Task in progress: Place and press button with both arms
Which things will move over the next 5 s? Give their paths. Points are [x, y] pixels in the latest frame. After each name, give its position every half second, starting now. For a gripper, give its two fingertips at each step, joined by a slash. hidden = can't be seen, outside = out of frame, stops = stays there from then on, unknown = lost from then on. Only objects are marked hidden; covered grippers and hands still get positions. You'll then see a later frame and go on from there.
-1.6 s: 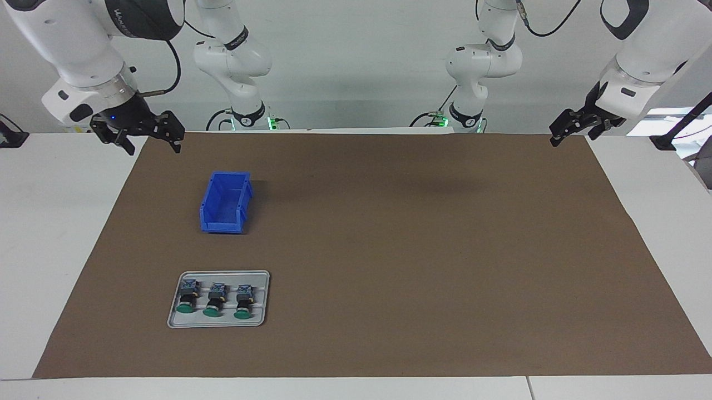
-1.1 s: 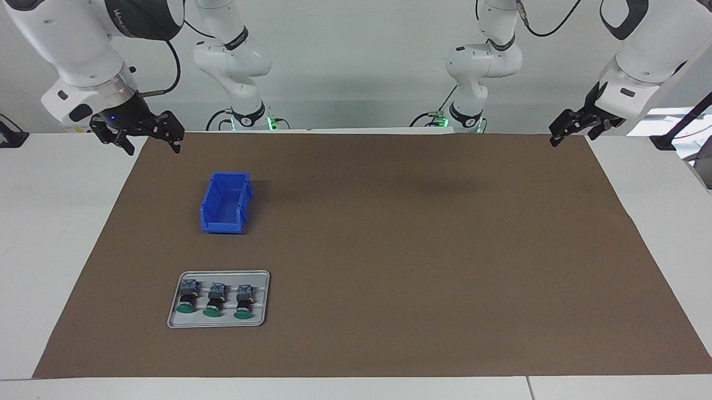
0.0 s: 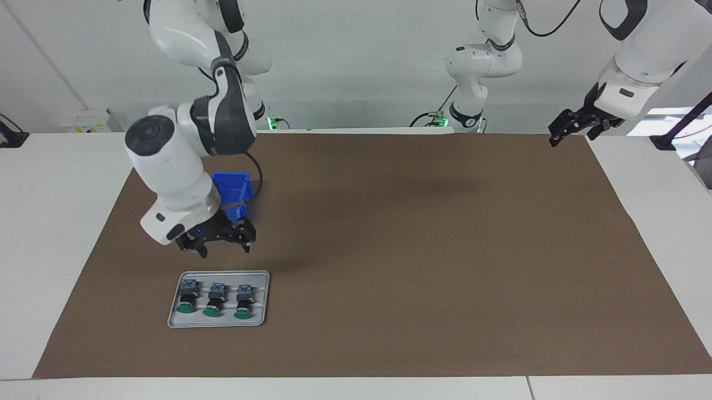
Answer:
green push button: [244, 301] [244, 301] [244, 301] [246, 298] [257, 287] [333, 241] [364, 219] [369, 214] [383, 215] stops
robot's right gripper: [210, 262]/[249, 257] [229, 302]/[262, 297] [228, 301]/[258, 297] [233, 299]/[253, 297] [246, 286]/[261, 286] [334, 234]/[347, 239] [365, 210]/[374, 220] [371, 213]/[373, 224] [386, 210]/[388, 220] [386, 212]/[388, 223] [386, 205]/[393, 226]

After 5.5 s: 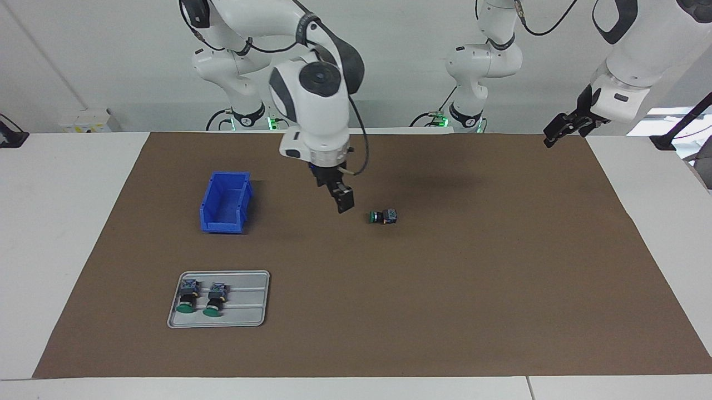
robot's left gripper: [550, 144]/[582, 133] [511, 155]/[537, 138] [483, 169]/[503, 148] [427, 199]/[437, 174] [391, 219]/[397, 194] [380, 228]/[383, 203] [378, 230]/[380, 207] [376, 226]/[377, 211] [376, 224]/[377, 215] [379, 225]/[380, 216] [393, 220]/[393, 211]
robot's right gripper: [321, 186]/[340, 211] [204, 168]/[237, 183] [146, 142]/[187, 143] [164, 142]/[204, 140] [158, 145]/[199, 142] stops

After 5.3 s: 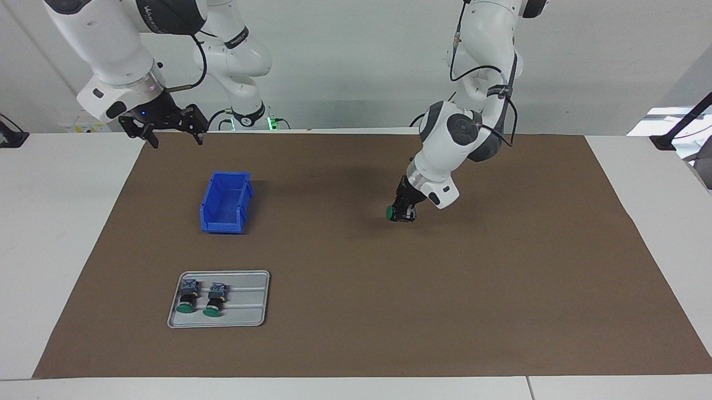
robot's left gripper: [394, 220]/[394, 211] [399, 219]/[398, 210] [403, 217]/[401, 209] [403, 219]/[400, 211] [402, 222]/[398, 214] [404, 224]/[400, 216] [403, 224]/[399, 216] [406, 226]/[401, 216] [415, 231]/[403, 208] [420, 227]/[406, 205] [423, 219]/[410, 199]
robot's right gripper: [158, 145]/[199, 142] [159, 145]/[200, 142] [159, 145]/[200, 142] [159, 145]/[200, 142] [159, 145]/[200, 142] [159, 145]/[200, 142] [160, 145]/[201, 142] [161, 145]/[203, 141] [161, 144]/[202, 141] [163, 145]/[204, 142] [193, 147]/[208, 145]

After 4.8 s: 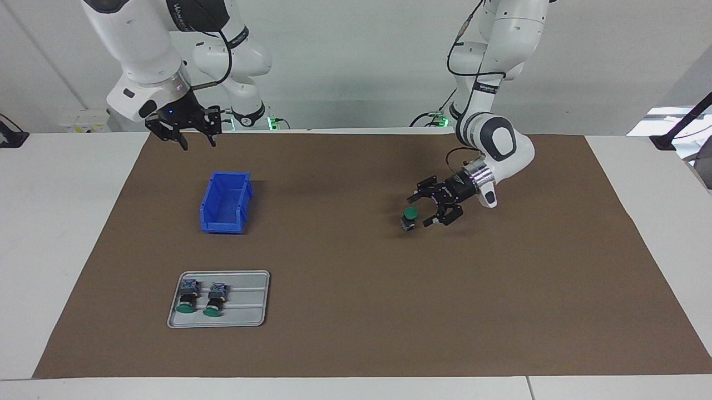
robot's left gripper: [425, 225]/[410, 204] [421, 212]/[414, 192] [422, 204]/[425, 187] [419, 200]/[435, 187] [414, 202]/[419, 199] [413, 211]/[413, 211] [412, 215]/[412, 215] [412, 216]/[412, 216] [411, 216]/[411, 216] [414, 215]/[416, 214] [429, 210]/[449, 200]
robot's right gripper: [186, 147]/[213, 143] [200, 146]/[201, 146] [222, 146]/[222, 146] [248, 153]/[249, 153] [239, 156]/[249, 155] [226, 157]/[257, 154] [221, 157]/[253, 155] [221, 157]/[253, 154] [220, 157]/[254, 154] [219, 157]/[254, 155] [251, 162]/[285, 156]

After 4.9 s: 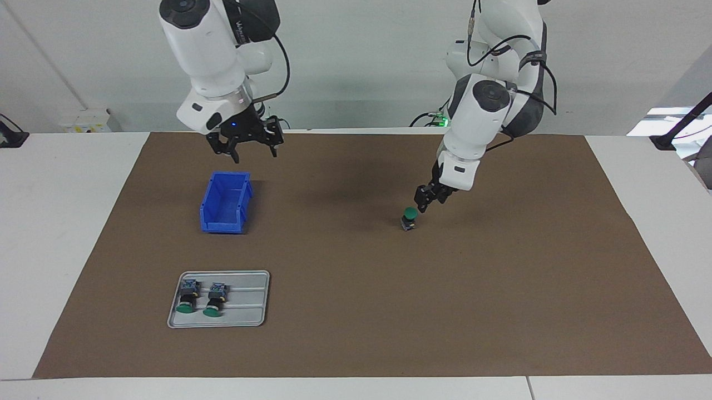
green push button: [409, 219] [409, 219] [409, 219] [409, 219] [409, 219] [375, 217] [306, 214] [236, 211] [222, 213] [221, 211] [225, 207]
robot's left gripper: [423, 211]/[440, 202] [481, 195]/[508, 185] [525, 172]/[554, 164] [546, 143]/[576, 134] [554, 141]/[588, 133] [557, 141]/[591, 133] [564, 141]/[598, 132] [562, 141]/[596, 132] stops
robot's right gripper: [239, 160]/[273, 155] [316, 172]/[348, 166] [395, 199]/[424, 191] [402, 218]/[430, 210] [398, 225]/[421, 217] [401, 224]/[411, 221] [294, 231]/[307, 229] [227, 214]/[239, 212] [216, 215]/[228, 214] [216, 211]/[228, 210] [215, 209]/[229, 208]

